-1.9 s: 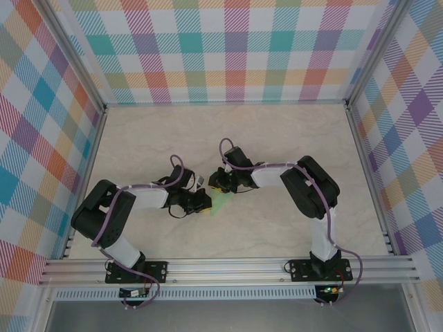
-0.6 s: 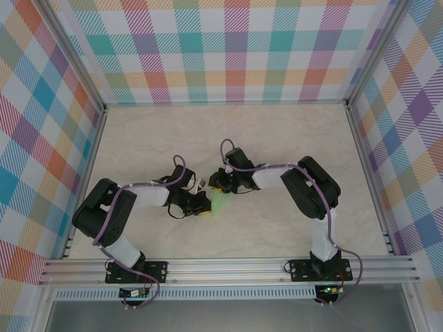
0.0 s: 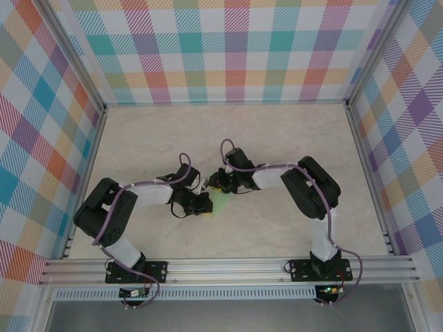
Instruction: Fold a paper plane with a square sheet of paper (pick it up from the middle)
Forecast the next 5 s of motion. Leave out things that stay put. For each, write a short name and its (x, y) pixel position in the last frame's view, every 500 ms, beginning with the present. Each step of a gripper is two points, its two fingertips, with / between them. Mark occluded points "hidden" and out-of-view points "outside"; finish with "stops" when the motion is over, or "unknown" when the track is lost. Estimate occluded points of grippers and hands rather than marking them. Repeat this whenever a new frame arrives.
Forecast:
robot's left gripper: (211, 213)/(212, 213) (208, 207)/(210, 206) (218, 203)/(221, 202) (217, 207)/(220, 206) (215, 211)/(217, 211) (208, 221)/(209, 221) (213, 203)/(216, 202) (216, 201)/(219, 200) (213, 203)/(213, 203) stops
robot's right gripper: (210, 186)/(213, 188) (210, 186)/(213, 188) (210, 186)/(213, 188) (210, 186)/(213, 188) (210, 186)/(213, 188) (210, 186)/(213, 188) (210, 186)/(213, 188) (210, 186)/(213, 188) (212, 186)/(216, 188) (214, 187)/(214, 187) (213, 195)/(213, 195)

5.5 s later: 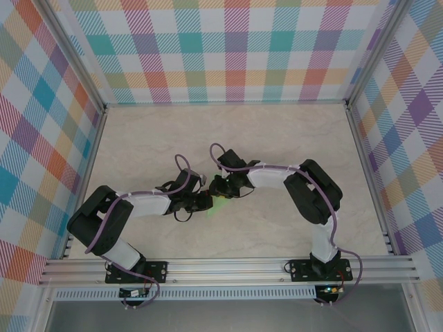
robot's left gripper: (211, 205)/(211, 205) (211, 205)/(211, 205) (211, 205)/(211, 205) (211, 205)/(211, 205) (211, 205)/(211, 205) (210, 206)/(210, 206) (210, 206)/(210, 206) (207, 206)/(208, 205) (213, 210)/(214, 210) (210, 214)/(211, 214) (202, 222)/(202, 222)
robot's right gripper: (212, 194)/(217, 195) (213, 188)/(213, 188) (214, 191)/(214, 191) (222, 181)/(222, 181) (230, 172)/(230, 172) (222, 170)/(222, 170) (217, 190)/(217, 190) stops

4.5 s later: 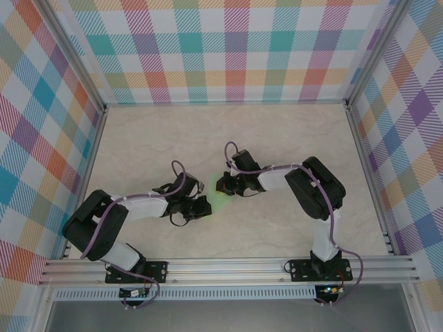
green folded paper: (219, 192) (219, 193) (223, 197) (227, 203) stops
robot's left gripper: (210, 214)/(211, 214) (202, 222)/(203, 222) (191, 220)/(195, 218) (202, 206)/(212, 203) (211, 204)/(223, 202) (212, 204)/(222, 203) (212, 205)/(219, 204) stops
robot's right gripper: (217, 190)/(217, 190) (217, 190)/(217, 190) (220, 196)/(220, 196) (226, 193)/(230, 194) (239, 199)/(246, 202) (236, 200)/(243, 203) (236, 200)/(242, 204) (232, 200)/(238, 203) (235, 200)/(242, 203) (233, 201)/(240, 204) (226, 196)/(234, 201)

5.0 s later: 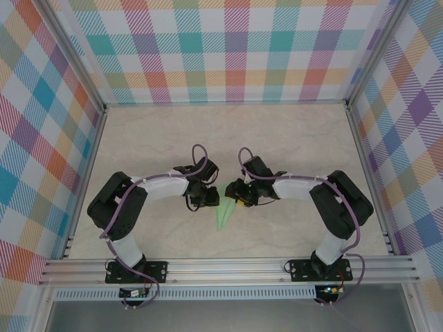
green folded paper: (226, 203) (224, 205) (225, 205) (225, 205) (224, 205) (228, 202) (237, 196) (251, 187) (258, 191) (238, 198) (224, 199)
robot's left gripper: (212, 205)/(216, 205) (212, 205)/(216, 205) (212, 205)/(216, 205) (212, 205)/(215, 205) (211, 205)/(215, 204) (202, 205)/(208, 204) (176, 198)/(185, 195) (169, 201)/(178, 197) (168, 202)/(177, 198) (162, 202)/(172, 198) (162, 202)/(172, 198)
robot's right gripper: (226, 196)/(234, 201) (226, 201)/(234, 206) (225, 195)/(235, 201) (225, 191)/(233, 197) (224, 196)/(230, 200) (225, 191)/(226, 191) (244, 177)/(246, 177) (249, 175)/(249, 175) (262, 179)/(262, 179) (206, 194)/(218, 189) (218, 194)/(239, 187)

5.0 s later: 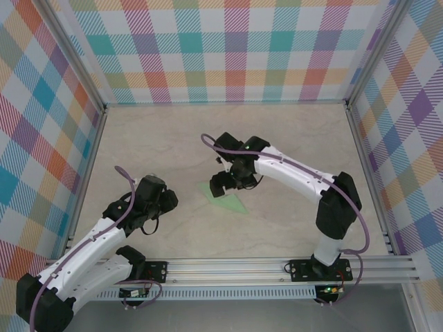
green folded paper: (224, 199) (225, 199) (231, 200) (236, 199) (235, 201) (227, 208) (226, 205) (226, 202) stops
robot's left gripper: (162, 202)/(172, 198) (162, 203)/(172, 198) (162, 203)/(172, 198) (162, 203)/(173, 198) (158, 202)/(168, 197) (159, 203)/(171, 198) (185, 205)/(196, 199) (194, 202)/(206, 195) (201, 198)/(212, 192) (208, 199)/(217, 193) (213, 197)/(219, 192)
robot's right gripper: (217, 194)/(239, 187) (218, 207)/(235, 197) (226, 204)/(234, 198) (237, 196)/(239, 195) (233, 201)/(236, 199) (206, 206)/(222, 201) (228, 201)/(230, 202) (229, 204)/(232, 205) stops

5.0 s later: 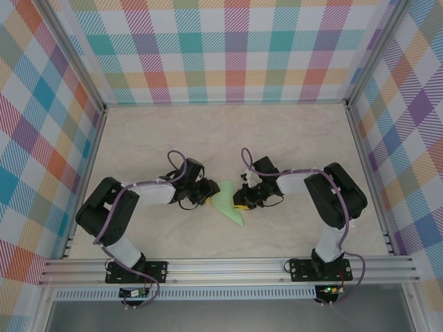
robot's right gripper: (232, 206)/(235, 207) (231, 204)/(235, 206) (233, 198)/(243, 197) (221, 218)/(232, 211) (227, 215)/(234, 210) (227, 213)/(233, 210) (229, 212)/(231, 210) (229, 213)/(234, 210) (229, 218)/(234, 215) (229, 222)/(233, 219) (230, 224)/(232, 222)

